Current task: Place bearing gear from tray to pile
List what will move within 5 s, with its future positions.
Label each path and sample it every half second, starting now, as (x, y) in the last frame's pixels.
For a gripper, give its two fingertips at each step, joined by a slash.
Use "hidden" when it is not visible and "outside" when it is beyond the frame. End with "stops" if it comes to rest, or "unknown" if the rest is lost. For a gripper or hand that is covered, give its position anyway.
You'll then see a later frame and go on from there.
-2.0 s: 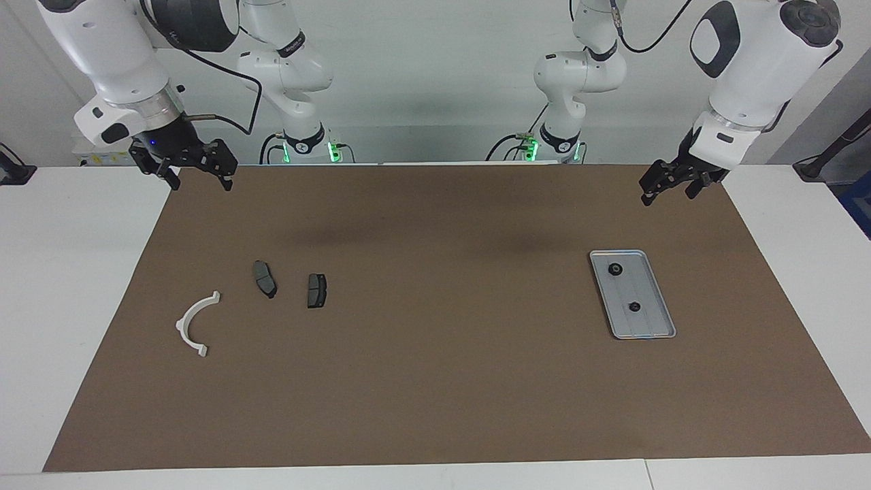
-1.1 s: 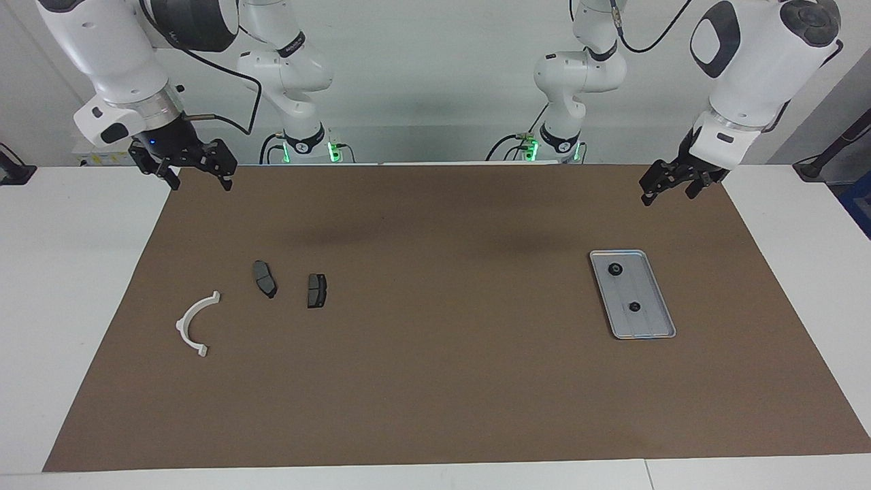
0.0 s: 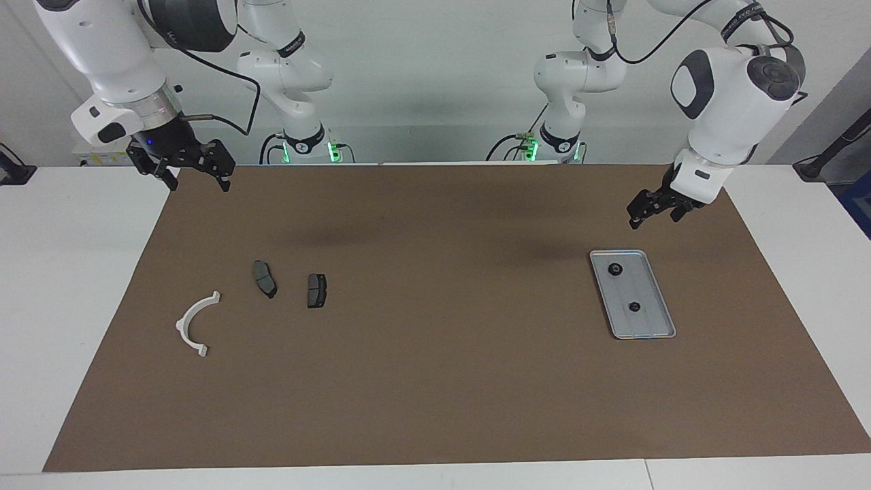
larger black bearing gear: (615, 268) (615, 268) (615, 268) (615, 268) (615, 268) (615, 268) (615, 268) (615, 268) (615, 268) (615, 269) (595, 273)
robot's left gripper: (634, 232)/(671, 224) (620, 247)/(655, 239) (611, 252)/(645, 245) (612, 265)/(642, 260) (613, 269)/(640, 265) (609, 270)/(635, 266) (606, 271)/(632, 267) (602, 273)/(625, 269) (604, 273)/(623, 270) (607, 273)/(619, 271) (601, 279)/(613, 276)

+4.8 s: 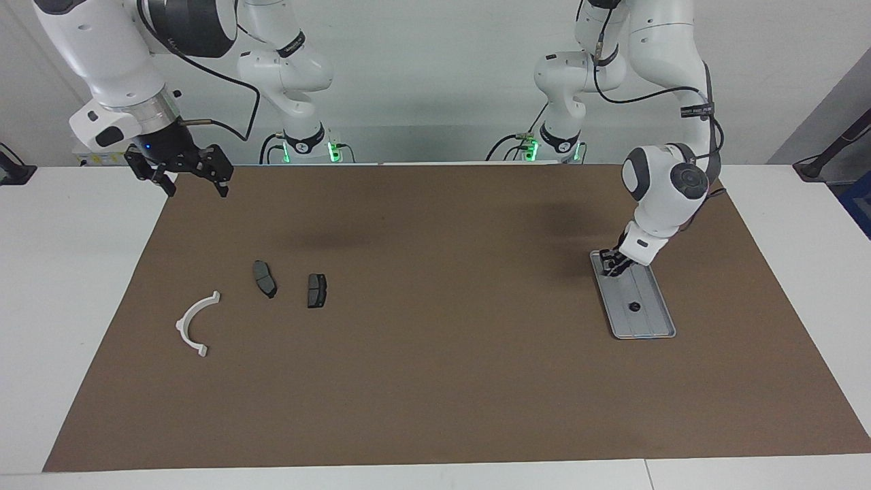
larger black bearing gear: (614, 270) (562, 279) (481, 277) (444, 282) (436, 293) stops
robot's left gripper: (609, 276)/(621, 274) (564, 282)/(576, 278) (481, 281)/(493, 275) (436, 293)/(448, 287) (433, 299)/(444, 292) (430, 302)/(441, 294) (423, 306)/(445, 291) (441, 308)/(464, 291) (500, 310)/(525, 294) (589, 297)/(616, 288) (605, 299)/(629, 295)
robot's right gripper: (174, 192)/(223, 193) (172, 192)/(221, 193) (173, 195)/(221, 195) (171, 202)/(218, 203) (174, 217)/(221, 219) (179, 247)/(225, 249) (182, 259)/(227, 260) (193, 288)/(239, 288) (268, 305)/(313, 306) (360, 276)/(402, 280) (388, 274)/(427, 275)

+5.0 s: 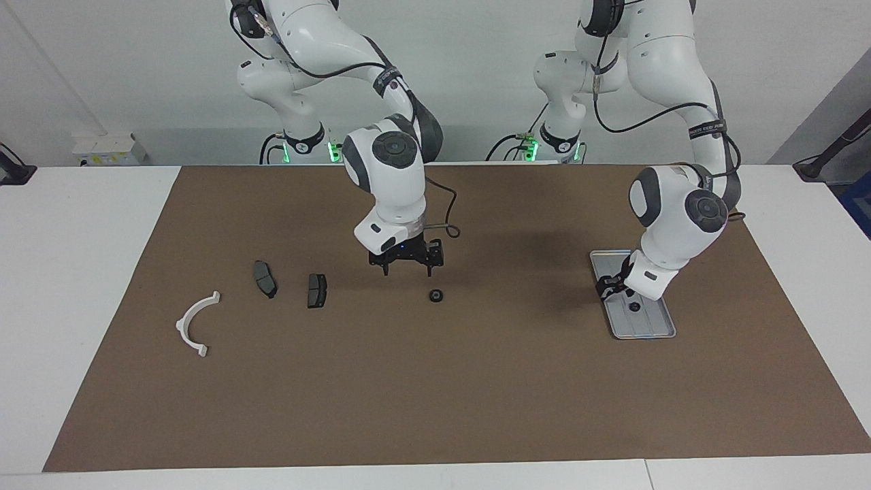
larger black bearing gear: (435, 295) (435, 295) (435, 295) (435, 295) (435, 295) (435, 295) (435, 294) (406, 294) (309, 302) (223, 315) (235, 328)
smaller black bearing gear: (634, 306) (634, 306) (634, 306) (634, 306) (634, 306) (634, 306) (634, 306) (634, 306) (633, 306) (623, 304) (585, 292)
robot's left gripper: (603, 299)/(628, 294) (620, 298)/(642, 295) (635, 304)/(657, 300) (630, 306)/(652, 302) (628, 306)/(649, 303) (624, 306)/(645, 303) (625, 306)/(643, 303) (626, 307)/(643, 304) (630, 306)/(638, 305) (626, 306)/(635, 305) (583, 291)/(592, 289)
robot's right gripper: (388, 273)/(427, 275) (401, 273)/(440, 271) (412, 283)/(448, 280) (413, 289)/(449, 285) (414, 294)/(447, 291) (418, 297)/(451, 294) (428, 300)/(443, 299) (421, 297)/(435, 297) (284, 303)/(302, 300) (213, 321)/(230, 317) (230, 333)/(246, 329)

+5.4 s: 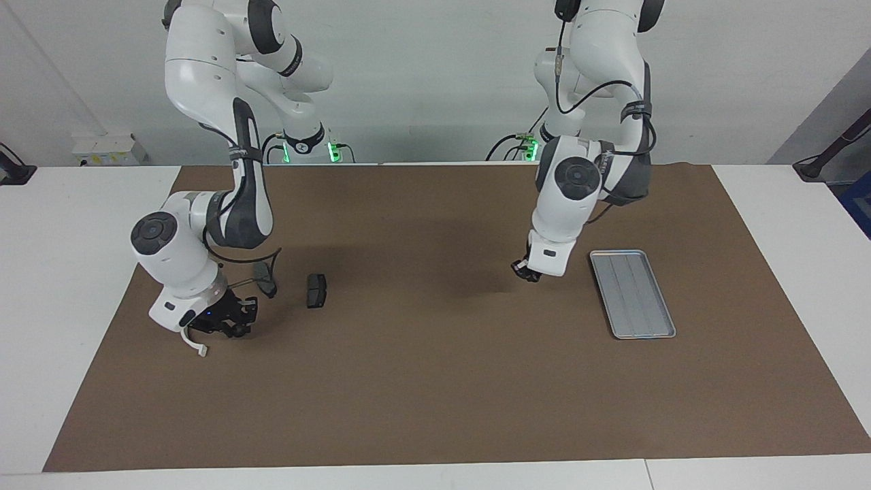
smaller black bearing gear: (529, 278) (480, 270) (456, 275) (451, 285) stops
robot's left gripper: (526, 278)/(534, 274) (470, 268)/(478, 263) (450, 280)/(457, 275) (446, 286)/(453, 282) (446, 290)/(453, 285) (446, 291)/(454, 285) (441, 293)/(468, 274) (490, 286)/(516, 265) (571, 278)/(602, 260) (630, 239)/(664, 227) (639, 208)/(676, 200)
robot's right gripper: (231, 334)/(247, 330) (234, 333)/(249, 329) (235, 334)/(250, 330) (225, 330)/(259, 322) (236, 319)/(271, 312) (231, 320)/(267, 312) (231, 321)/(267, 314) (319, 298)/(352, 296) (399, 264)/(431, 267) (434, 264)/(466, 267) (437, 279)/(468, 282)

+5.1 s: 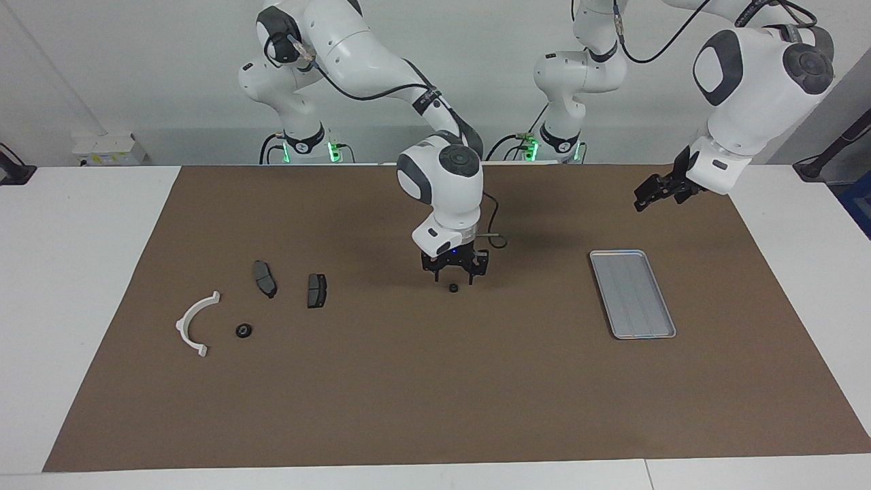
smaller black bearing gear: (453, 287) (453, 287) (453, 287) (453, 287) (453, 287) (451, 288) (442, 292) (386, 306) (285, 326) (276, 329) (272, 330)
robot's right gripper: (438, 280)/(469, 283) (440, 285)/(470, 287) (437, 288)/(464, 289) (438, 289)/(465, 290) (438, 290)/(464, 290) (445, 291)/(456, 291) (435, 297)/(444, 297) (355, 317)/(366, 315) (277, 330)/(288, 327) (274, 333)/(284, 330) (267, 333)/(277, 330)

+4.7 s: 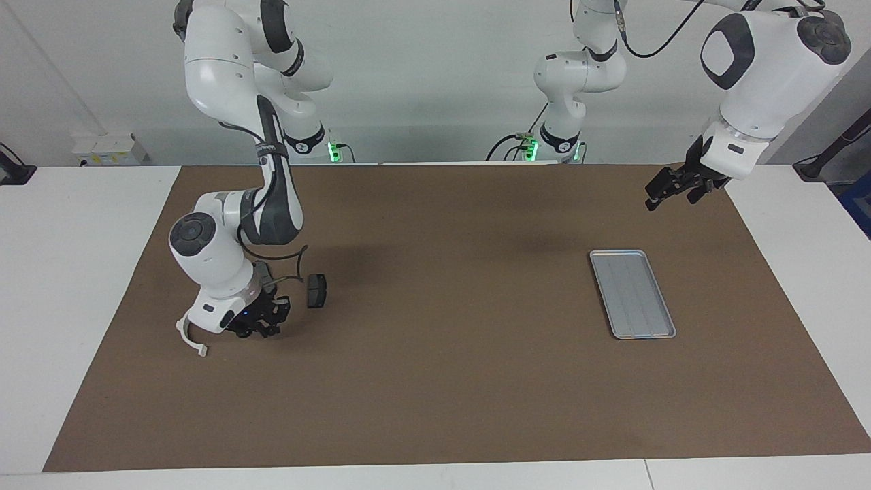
robot's right gripper: (267, 334)/(277, 330) (269, 333)/(279, 330) (264, 331)/(288, 324) (260, 312)/(302, 302) (251, 292)/(295, 283) (209, 223)/(259, 220) (176, 189)/(228, 189) (167, 185)/(215, 185) (166, 175)/(214, 175) (154, 171)/(204, 173) (154, 171)/(204, 173)

